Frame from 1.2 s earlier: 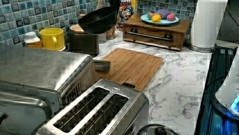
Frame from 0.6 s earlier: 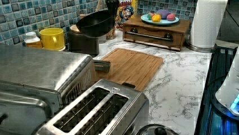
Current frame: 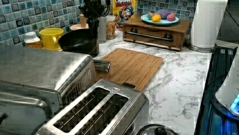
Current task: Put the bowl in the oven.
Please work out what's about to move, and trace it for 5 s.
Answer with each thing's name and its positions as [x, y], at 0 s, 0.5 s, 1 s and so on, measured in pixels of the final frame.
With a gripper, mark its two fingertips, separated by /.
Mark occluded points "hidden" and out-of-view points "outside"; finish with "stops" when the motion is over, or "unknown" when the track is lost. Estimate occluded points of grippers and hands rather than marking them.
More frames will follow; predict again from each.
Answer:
black bowl: [78, 41] [66, 49] [56, 51] [53, 55] hidden hidden hidden hidden hidden hidden hidden
robot gripper: [93, 36]/[95, 38] [81, 43]/[83, 45] [70, 45]/[73, 47] [65, 49]/[68, 51] [62, 56]/[67, 58] [58, 63]/[68, 66] [55, 71]/[68, 74] [52, 70]/[67, 74] [50, 64]/[65, 68] [51, 56]/[67, 62] [54, 50]/[69, 56]

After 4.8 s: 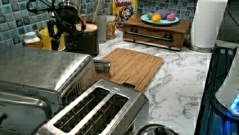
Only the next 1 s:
robot gripper: [55, 51]/[69, 57] [54, 48]/[69, 55] [54, 44]/[69, 52]

